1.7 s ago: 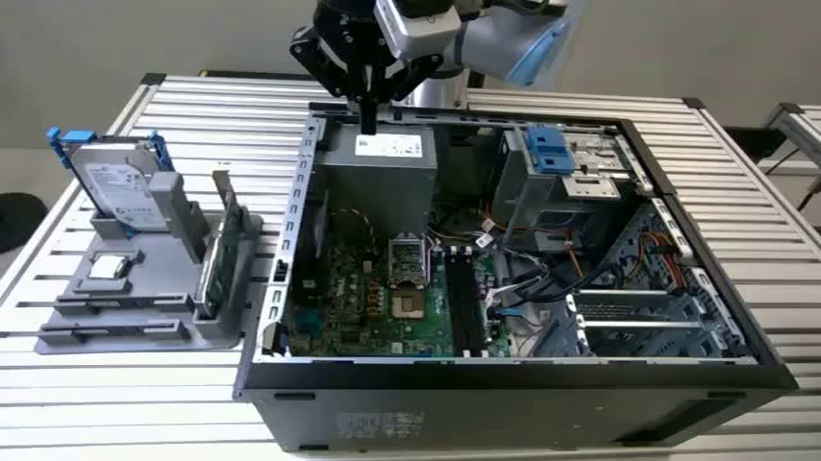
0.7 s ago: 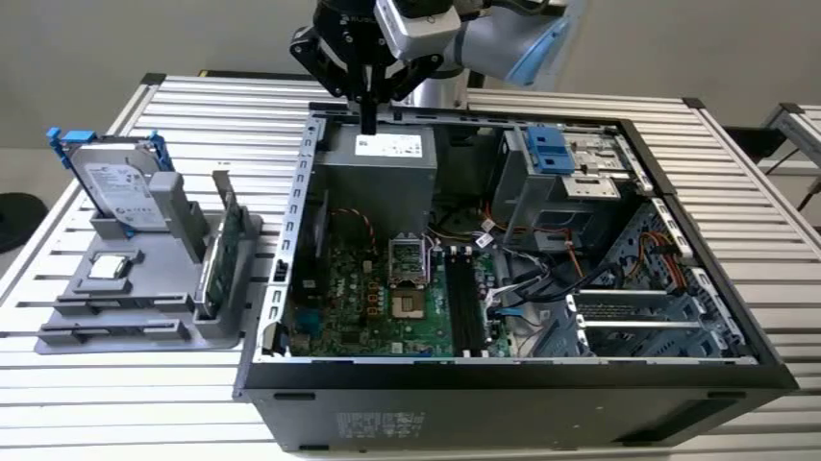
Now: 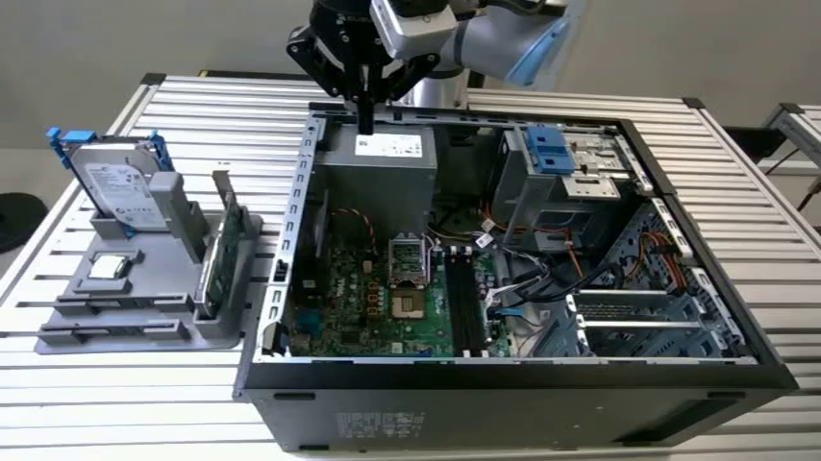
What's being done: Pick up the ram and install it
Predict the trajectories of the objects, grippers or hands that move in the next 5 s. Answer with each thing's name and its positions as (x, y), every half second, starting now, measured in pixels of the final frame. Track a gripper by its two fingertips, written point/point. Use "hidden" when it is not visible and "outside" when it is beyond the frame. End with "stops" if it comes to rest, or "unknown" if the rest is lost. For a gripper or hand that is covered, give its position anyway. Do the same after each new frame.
gripper: (368, 130)/(368, 130) (360, 130)/(360, 130) (349, 130)/(349, 130) (341, 129)/(341, 129) (334, 129)/(334, 129) (325, 129)/(325, 129) (317, 129)/(317, 129) (307, 129)/(307, 129) (298, 129)/(298, 129) (290, 129)/(290, 129) (281, 128)/(281, 128)

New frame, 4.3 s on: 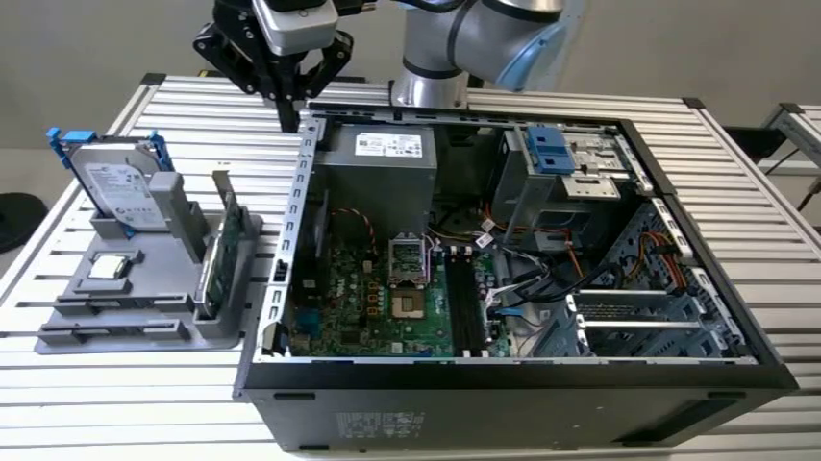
gripper: (293, 129)/(293, 129) (284, 129)/(284, 129) (276, 128)/(276, 128) (268, 128)/(268, 128) (261, 128)/(261, 128) (253, 128)/(253, 128) (244, 128)/(244, 128) (236, 128)/(236, 128) (228, 128)/(228, 128) (220, 127)/(220, 127) (212, 127)/(212, 127)

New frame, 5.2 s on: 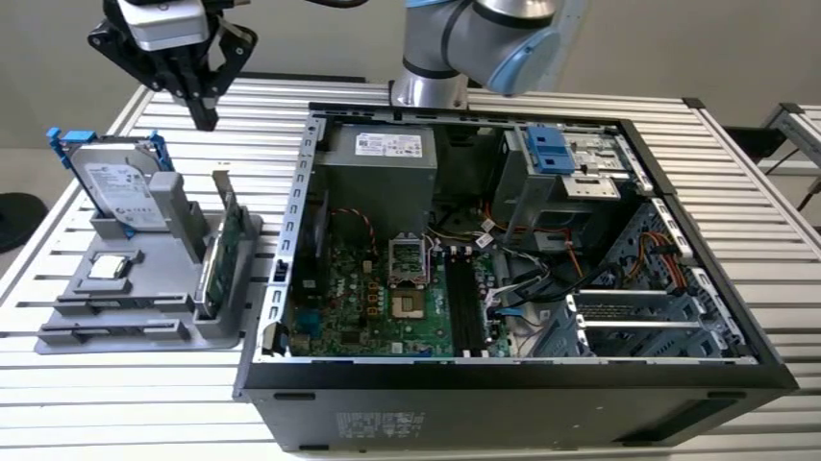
gripper: (210, 127)/(210, 127) (202, 127)/(202, 127) (195, 127)/(195, 127) (188, 127)/(188, 127) (181, 127)/(181, 127) (175, 127)/(175, 127) (171, 127)/(171, 127) stops

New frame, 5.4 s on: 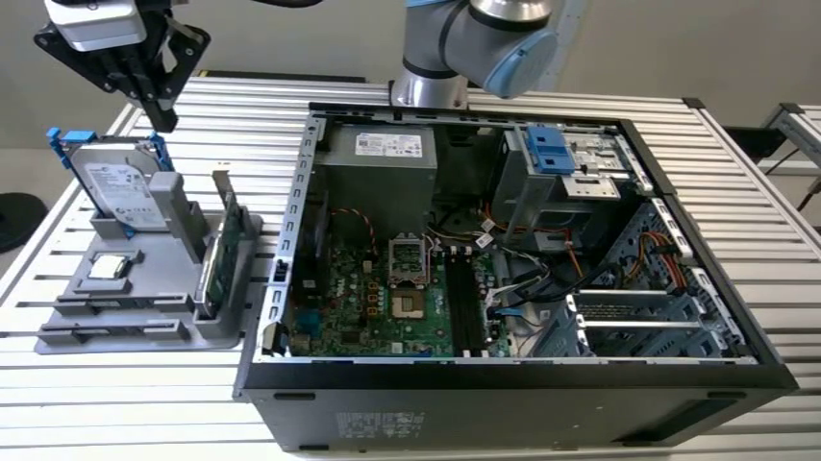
gripper: (168, 129)/(168, 129) (172, 132)/(172, 132) (174, 133)/(174, 133) (174, 134)/(174, 134) (173, 136)/(173, 136) (171, 139)/(171, 139) (170, 141)/(170, 141) (170, 141)/(170, 141) (170, 141)/(170, 141) (166, 141)/(166, 141) (154, 141)/(154, 141)

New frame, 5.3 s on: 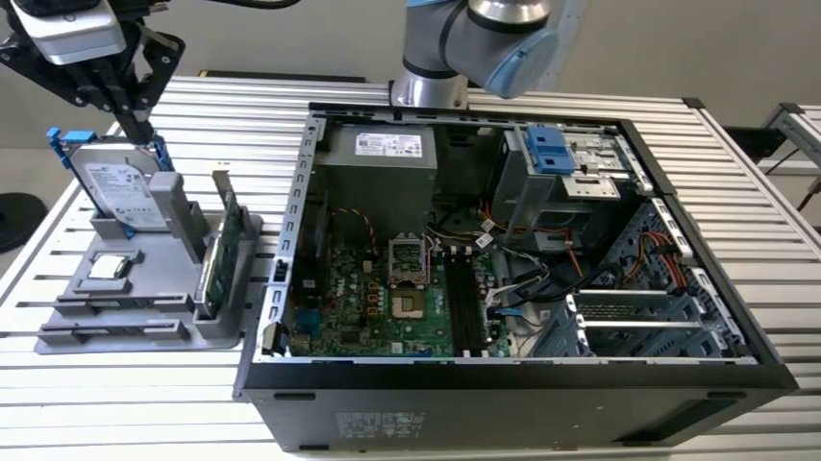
gripper: (144, 141)/(144, 141) (129, 142)/(129, 142) (115, 145)/(115, 145) (98, 149)/(98, 149) (88, 151)/(88, 151) (88, 151)/(88, 151) (86, 152)/(86, 152) (80, 152)/(80, 152) stops

